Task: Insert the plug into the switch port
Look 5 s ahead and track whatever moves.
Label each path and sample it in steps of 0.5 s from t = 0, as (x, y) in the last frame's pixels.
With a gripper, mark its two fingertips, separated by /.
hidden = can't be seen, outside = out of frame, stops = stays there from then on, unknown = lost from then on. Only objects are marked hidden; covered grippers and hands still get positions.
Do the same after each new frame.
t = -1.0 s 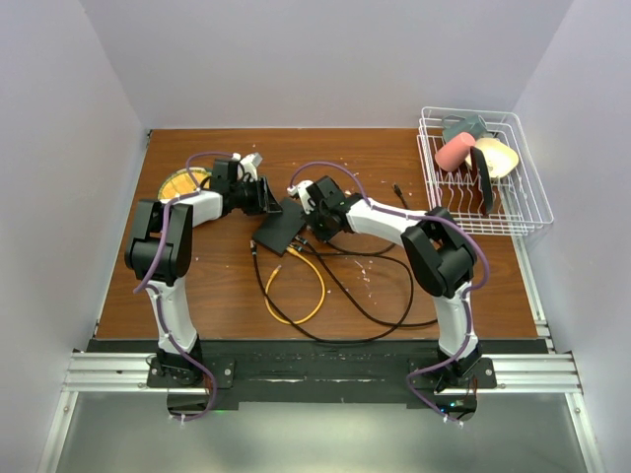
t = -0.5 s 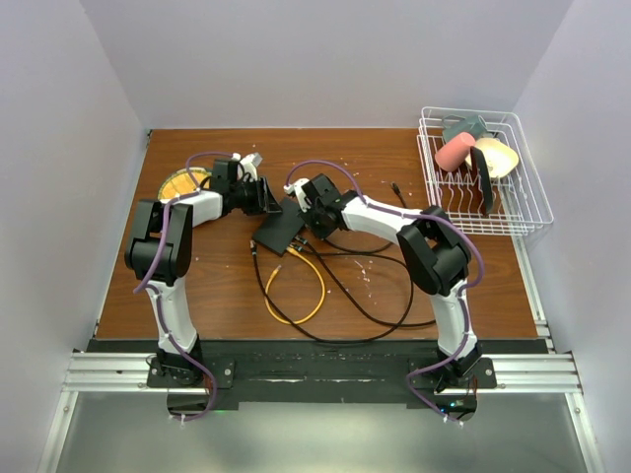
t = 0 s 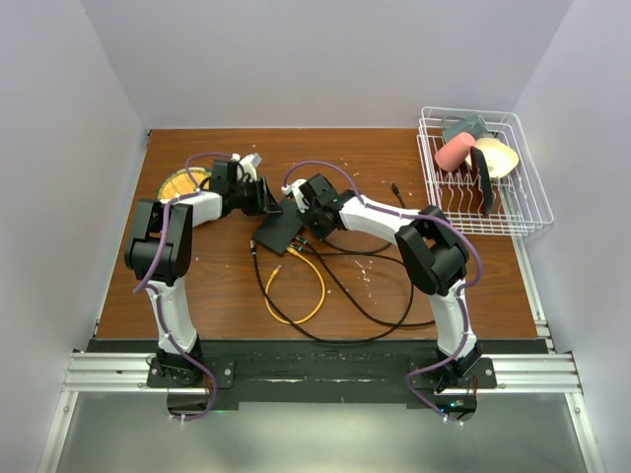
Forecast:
short black cable with plug: (374, 229) (373, 229) (373, 229) (372, 228) (370, 226) (369, 224) (366, 223) (364, 222) (363, 220) (364, 223) (365, 226)
yellow cable: (296, 290) (296, 290) (296, 290) (297, 289) (298, 287) (297, 287) (295, 288) (291, 287) (283, 286) stops
robot's left gripper: (274, 210)/(281, 209) (274, 210)/(281, 209) (274, 210)/(282, 209) (274, 210)/(283, 209) (273, 209)/(285, 207) (274, 208)/(286, 207) (275, 208)/(289, 206) (276, 206)/(290, 205) (281, 201)/(293, 200) (283, 205)/(293, 205) (283, 208)/(292, 209)

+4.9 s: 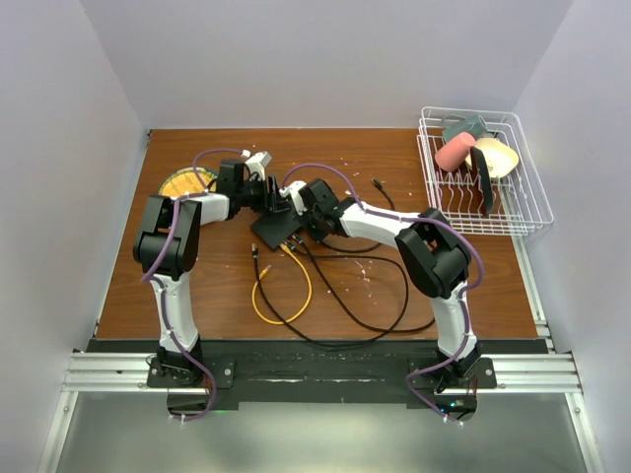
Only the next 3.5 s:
black network switch: (278, 225) (281, 224) (285, 225) (293, 232) stops
short black cable with plug: (365, 226) (366, 228) (368, 230) (375, 233) (376, 231) (370, 225) stops
yellow cable: (283, 288) (282, 288) (284, 289) (295, 291) (309, 295) stops
robot's left gripper: (283, 207)/(292, 208) (285, 209)/(294, 210) (296, 205)/(305, 209) (297, 217)/(305, 220) (296, 216)/(309, 220) (279, 216)/(300, 213) (262, 164)/(287, 169) (252, 169)/(280, 171)
robot's right gripper: (311, 234)/(311, 234) (312, 234)/(312, 234) (316, 236)/(316, 236) (326, 237)/(326, 237) (328, 235)/(329, 234) (308, 214)/(316, 208) (316, 195)/(347, 177) (346, 205)/(381, 189)

